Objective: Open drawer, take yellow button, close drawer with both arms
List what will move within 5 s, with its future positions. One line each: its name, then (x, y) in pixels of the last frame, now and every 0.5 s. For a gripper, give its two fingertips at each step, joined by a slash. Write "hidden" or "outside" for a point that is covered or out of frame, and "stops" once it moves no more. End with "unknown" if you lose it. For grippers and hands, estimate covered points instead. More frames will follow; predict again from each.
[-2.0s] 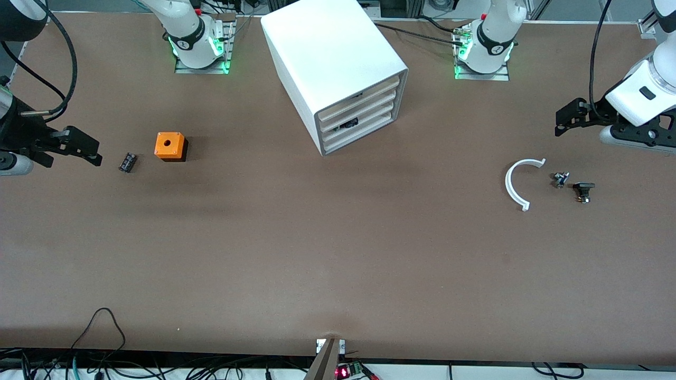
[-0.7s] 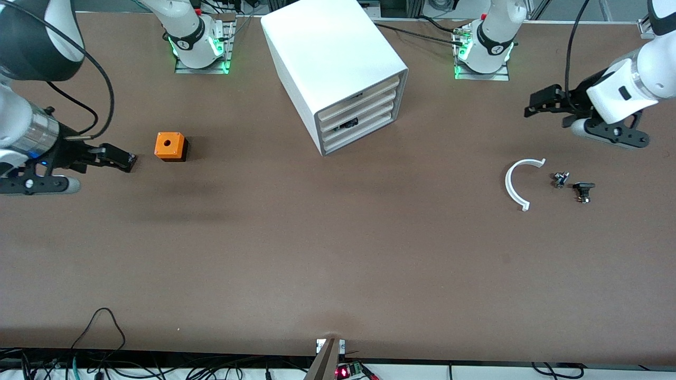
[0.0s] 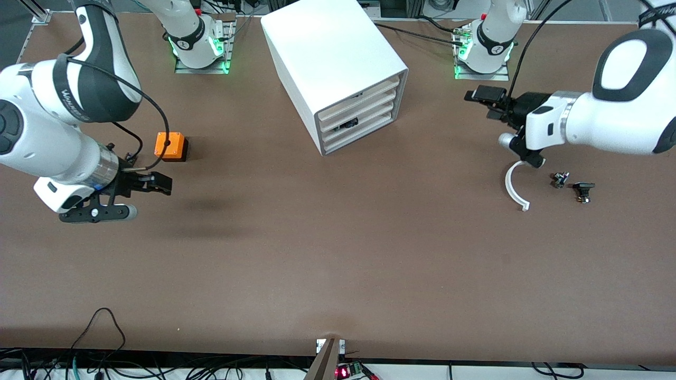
white top drawer: (346, 70) (346, 70) (346, 70) (346, 70) (346, 70) (346, 70) (348, 72) (360, 92) (369, 106) (376, 117) (378, 121)
yellow button with black body: hidden hidden hidden hidden hidden hidden hidden (367, 117) (373, 127) (381, 139) (383, 144)
robot's left gripper: (466, 96)/(486, 113) (435, 113)/(441, 134) (383, 102)/(391, 120) (373, 91)/(379, 103) (372, 87)/(377, 98) (372, 88)/(376, 96) (374, 92)/(375, 95) (390, 113)/(391, 116) (407, 135)/(409, 139) (414, 140)/(417, 148) (432, 132)/(444, 150)
robot's right gripper: (129, 193)/(167, 192) (161, 196)/(197, 198) (195, 189)/(228, 198) (209, 186)/(239, 202) (220, 190)/(247, 210) (235, 191)/(259, 214) (249, 186)/(269, 214) (268, 183)/(285, 214) (319, 160)/(336, 190) (360, 142)/(377, 169) (379, 129)/(398, 153)

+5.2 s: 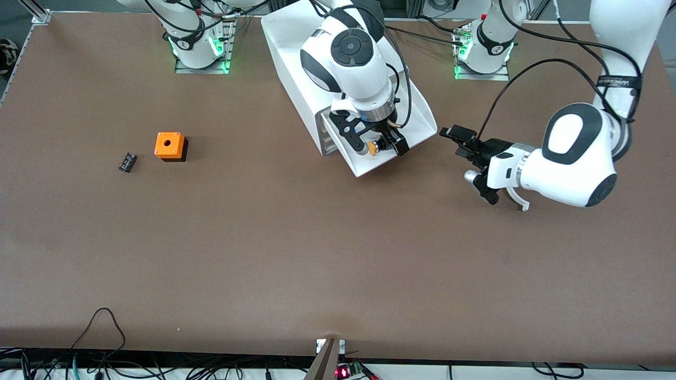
white top drawer: (378, 121) (378, 121) (378, 121) (378, 121) (378, 121) (378, 121) (378, 121) (378, 121) (372, 112) (362, 97) (355, 85)
yellow button with black body: (383, 144) (383, 144) (384, 146) (324, 164) (263, 182) (210, 200) (189, 214) (168, 228) (164, 231) stops
robot's left gripper: (441, 132)/(455, 150) (477, 147)/(503, 162) (516, 160)/(552, 174) (521, 171)/(561, 185) (500, 180)/(540, 180) (455, 188)/(489, 178) (416, 181)/(445, 167) (395, 171)/(422, 156) (381, 156)/(408, 143) (370, 141)/(398, 130) (363, 132)/(391, 121)
robot's right gripper: (380, 128)/(400, 152) (377, 134)/(396, 156) (381, 141)/(389, 151) (374, 136)/(384, 147) (296, 165)/(309, 174) (190, 202)/(205, 206) (142, 230)/(156, 230) (154, 231)/(166, 230) (151, 232)/(169, 231) (120, 242)/(150, 241) (81, 213)/(116, 214)

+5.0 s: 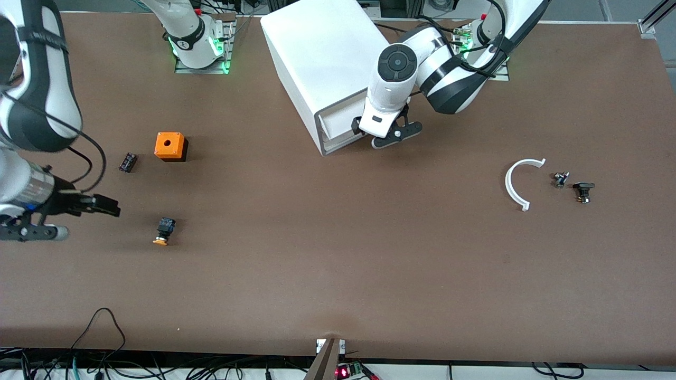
white top drawer: (355, 84) (349, 75) (347, 71) stops
robot's left gripper: (363, 131)/(390, 120) (355, 118)/(382, 107) (352, 114)/(379, 103) (351, 113)/(379, 103) (352, 113)/(379, 103) (373, 127)/(402, 115) (413, 145)/(447, 137) (466, 155)/(503, 152) (534, 159)/(574, 167) (546, 134)/(588, 142) (543, 131)/(585, 137)
robot's right gripper: (79, 211)/(115, 212) (41, 162)/(83, 162) (27, 119)/(73, 120) (37, 119)/(81, 120) (39, 118)/(83, 120) (41, 118)/(86, 119) (48, 119)/(93, 118) (31, 137)/(77, 137) (26, 139)/(72, 140) stops

